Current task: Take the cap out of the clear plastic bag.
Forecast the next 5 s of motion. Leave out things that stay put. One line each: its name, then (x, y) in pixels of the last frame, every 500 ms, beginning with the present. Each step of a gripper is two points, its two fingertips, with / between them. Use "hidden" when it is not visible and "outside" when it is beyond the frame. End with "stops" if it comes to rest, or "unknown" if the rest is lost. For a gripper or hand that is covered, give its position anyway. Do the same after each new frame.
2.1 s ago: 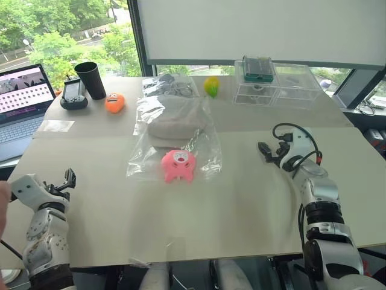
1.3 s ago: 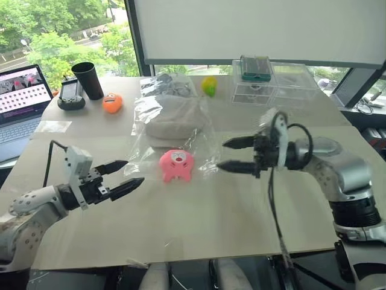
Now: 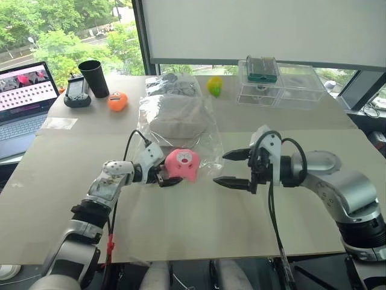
pink toy figure: (182, 164) (183, 163) (167, 127) (84, 100) (79, 107) (87, 114) (79, 115) stops
left gripper: (169, 158)/(183, 178) (176, 167)/(180, 170) (164, 138)/(168, 140) (84, 108)/(90, 110) (80, 112)/(87, 113) (86, 112)/(96, 113) (110, 112)/(130, 117) (129, 140)/(147, 150) (148, 168)/(163, 183) (153, 175)/(167, 191) (150, 174)/(164, 190)
right gripper: (222, 156)/(213, 179) (224, 156)/(213, 179) (220, 159)/(210, 181) (217, 156)/(205, 176) (228, 145)/(211, 162) (228, 146)/(212, 163) (223, 147)/(208, 164) (205, 155)/(195, 169) (187, 163)/(181, 174) (183, 157)/(180, 160) (178, 157)/(176, 160)

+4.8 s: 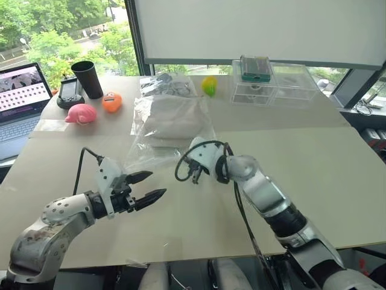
clear plastic bag: (172, 135) (170, 136) (168, 138) (168, 139) (166, 138) (165, 139) (165, 139) stops
left gripper: (153, 173)/(167, 189) (145, 175)/(158, 191) (137, 178)/(152, 193) (132, 179)/(147, 194) (110, 172)/(127, 188) (99, 168)/(117, 184) (102, 168)/(120, 184) (113, 169)/(130, 184) (126, 161)/(142, 176) (149, 156)/(159, 165) (166, 151)/(171, 156)
right gripper: (184, 157)/(182, 159) (167, 158)/(165, 160) (150, 158)/(143, 169) (145, 160)/(135, 173) (145, 156)/(133, 169) (149, 158)/(139, 170) (165, 156)/(158, 164) (183, 153)/(179, 157) (182, 144)/(180, 146) (174, 135)/(172, 137) (170, 131)/(168, 134)

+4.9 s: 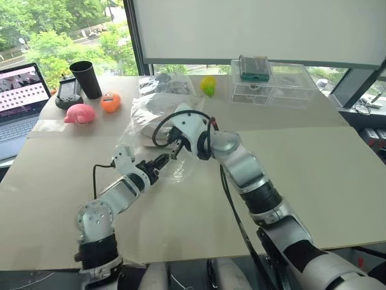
beige cloth cap: (170, 123) (171, 122) (173, 122) (173, 122) (171, 122) (167, 129) (160, 132) (157, 130) (163, 134) (162, 146) (151, 165)
clear plastic bag: (163, 137) (165, 134) (166, 131) (169, 130) (168, 130) (162, 136) (154, 139) (150, 138) (159, 139) (160, 144) (152, 152)
left gripper: (165, 154)/(169, 158) (169, 143)/(176, 149) (174, 132)/(182, 140) (172, 129)/(179, 135) (172, 131)/(176, 134) (168, 142)/(170, 144) (158, 147)/(161, 150) (151, 141)/(154, 144) (159, 150)/(162, 152) (156, 162)/(159, 165) (144, 178)/(147, 180)
right gripper: (170, 132)/(168, 134) (172, 131)/(169, 133) (173, 130)/(171, 132) (174, 130)/(171, 133) (173, 131)/(171, 134) (173, 135)/(171, 137) (172, 137)/(170, 139) (171, 137)/(169, 140) (173, 137)/(171, 139) (160, 142)/(159, 144) (145, 146)/(144, 149)

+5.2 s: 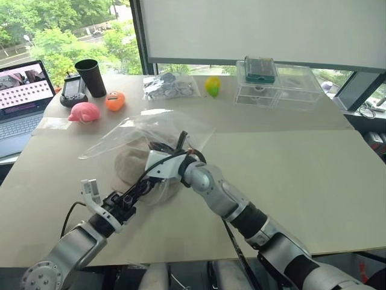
beige cloth cap: (148, 170) (147, 181) (144, 193) (170, 249) (93, 190) (78, 66) (129, 135) (137, 138) (145, 141) (147, 148) (144, 152)
clear plastic bag: (151, 153) (151, 159) (146, 161) (165, 150) (168, 151) (163, 151) (174, 158) (174, 161) (175, 165) (170, 178) (164, 191)
left gripper: (146, 182)/(148, 184) (139, 190)/(141, 192) (148, 208)/(150, 210) (141, 288)/(144, 289) (65, 231)/(68, 234) (73, 94)/(77, 95) (127, 143)/(131, 144) (139, 148)/(142, 151) (150, 154)/(154, 157) (140, 168)/(146, 170) (86, 175)/(91, 175)
right gripper: (150, 143)/(148, 145) (166, 137)/(164, 138) (164, 138)/(162, 140) (180, 130)/(179, 132) (186, 130)/(184, 132) (174, 143)/(172, 145) (183, 155)/(182, 158) (185, 157)/(181, 167) (187, 158)/(180, 176) (198, 157)/(187, 177) (230, 151)/(222, 160)

